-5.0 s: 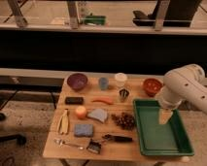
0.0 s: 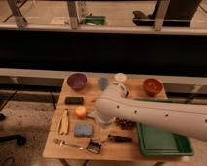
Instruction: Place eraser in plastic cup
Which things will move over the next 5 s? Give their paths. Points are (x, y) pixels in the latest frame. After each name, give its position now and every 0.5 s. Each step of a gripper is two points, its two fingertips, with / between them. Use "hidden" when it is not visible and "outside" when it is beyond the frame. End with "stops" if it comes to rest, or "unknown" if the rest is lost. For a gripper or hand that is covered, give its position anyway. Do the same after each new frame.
robot's right gripper: (102, 137)/(95, 112) (96, 138)/(89, 113) (92, 137)/(85, 113) (89, 138)/(82, 113) (80, 134)/(73, 110) (73, 129)/(63, 107) (70, 120)/(61, 100) (68, 112)/(63, 93) (65, 110)/(63, 92) (62, 108)/(62, 89) (60, 108)/(60, 89)

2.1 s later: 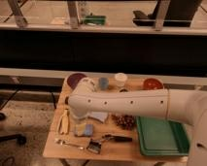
robot's right gripper: (78, 133)/(70, 110) (72, 128)/(63, 106) (70, 119)/(61, 99) (67, 112)/(64, 93) (64, 110)/(63, 91) (62, 108)/(62, 89) (60, 108)/(61, 89) (60, 108)/(61, 90) (62, 109)/(63, 92) (62, 108)/(64, 91) (65, 105)/(68, 88)

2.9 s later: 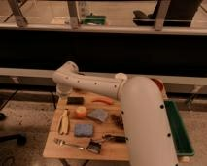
robot's right gripper: (60, 108)/(60, 89) (61, 108)/(62, 90) (62, 109)/(63, 91) (62, 109)/(64, 91) (65, 105)/(67, 88) (69, 107)/(71, 90) (70, 107)/(72, 90) (73, 107)/(75, 91) (75, 107)/(76, 92) (75, 107)/(76, 92) (74, 106)/(75, 90)

